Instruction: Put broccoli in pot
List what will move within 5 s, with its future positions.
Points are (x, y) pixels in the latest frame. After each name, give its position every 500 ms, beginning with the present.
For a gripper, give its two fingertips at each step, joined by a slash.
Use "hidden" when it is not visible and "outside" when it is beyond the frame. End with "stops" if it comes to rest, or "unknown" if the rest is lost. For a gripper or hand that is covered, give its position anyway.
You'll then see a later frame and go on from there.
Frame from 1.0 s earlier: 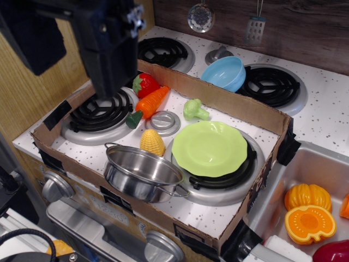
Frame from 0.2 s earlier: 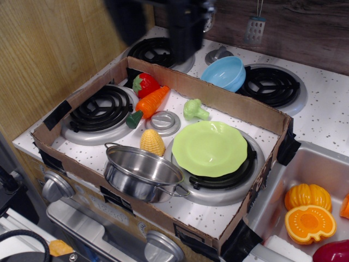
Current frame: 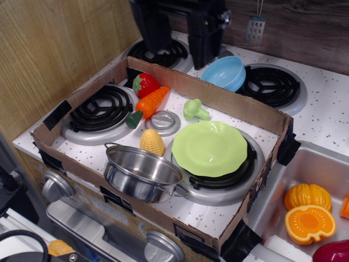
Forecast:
green toy broccoli: (195, 110) (195, 110) (195, 110) (195, 110) (195, 110) (195, 110) (195, 110) (195, 110) (196, 110) (195, 108) (189, 101)
black robot gripper: (155, 53)/(200, 68) (168, 75)/(205, 88) (174, 85)/(205, 97) (174, 87)/(205, 97) (175, 90)/(206, 98) (176, 100)/(207, 108) (178, 112)/(209, 121) (180, 113)/(210, 121) (183, 112)/(210, 121) (184, 109)/(209, 117) (180, 102)/(203, 112)

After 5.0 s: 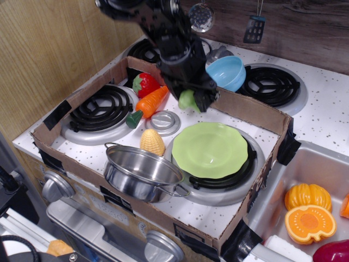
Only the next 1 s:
green toy broccoli: (189, 101) (178, 82) (147, 112)
black robot gripper: (180, 102)/(203, 112) (168, 83)/(193, 95) (135, 113)/(165, 126)

